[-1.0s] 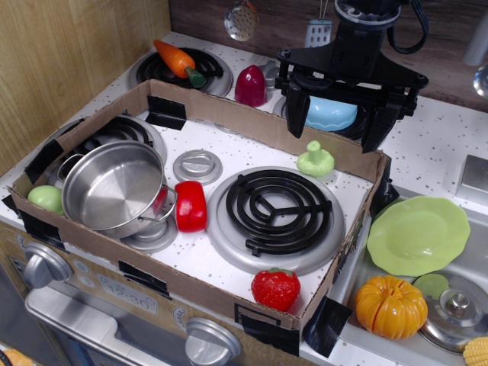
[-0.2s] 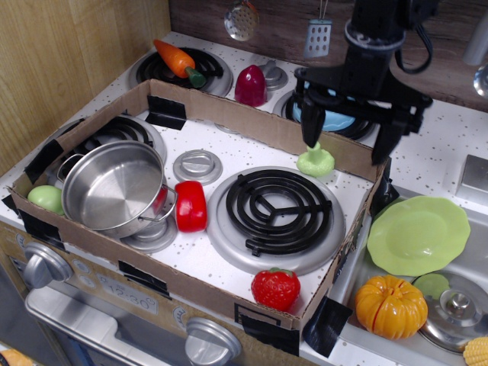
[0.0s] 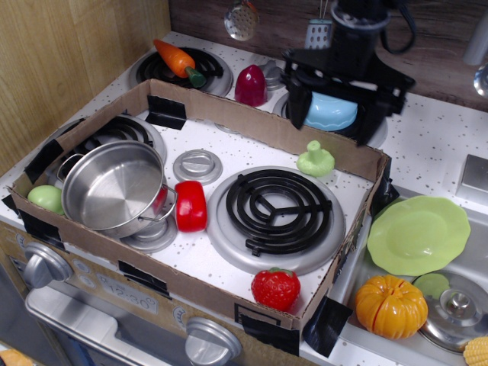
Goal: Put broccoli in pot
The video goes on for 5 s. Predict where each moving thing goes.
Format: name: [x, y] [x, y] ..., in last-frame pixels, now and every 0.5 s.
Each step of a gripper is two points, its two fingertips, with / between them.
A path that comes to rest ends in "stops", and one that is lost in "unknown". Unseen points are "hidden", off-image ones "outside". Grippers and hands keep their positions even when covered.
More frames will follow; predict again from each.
light green toy broccoli: [315, 160] [315, 160] [315, 160] [313, 159] [319, 163] [307, 142] [283, 114] [214, 119] [136, 98] [104, 109] [103, 133]
black robot gripper: [297, 129]/[361, 146] [285, 140]/[342, 156] [274, 147]/[327, 161] [285, 161]/[319, 169] [306, 168]/[326, 172] [289, 149]/[310, 154] [265, 124]/[288, 130] [194, 129]/[219, 135] [114, 106]/[143, 114] [84, 119]/[115, 124] [80, 145]/[108, 147]

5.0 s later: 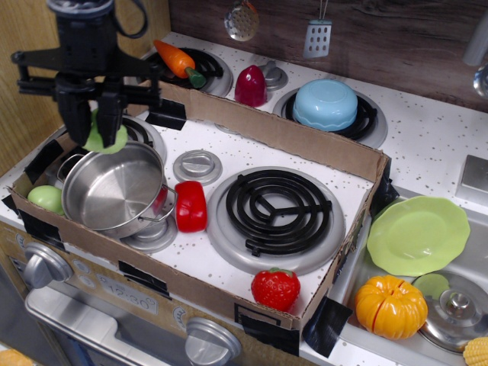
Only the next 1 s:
light green toy broccoli: [103, 133] [91, 198] [88, 210]
black robot gripper: [80, 145]/[108, 147] [83, 133]/[148, 145] [101, 124]/[176, 136]

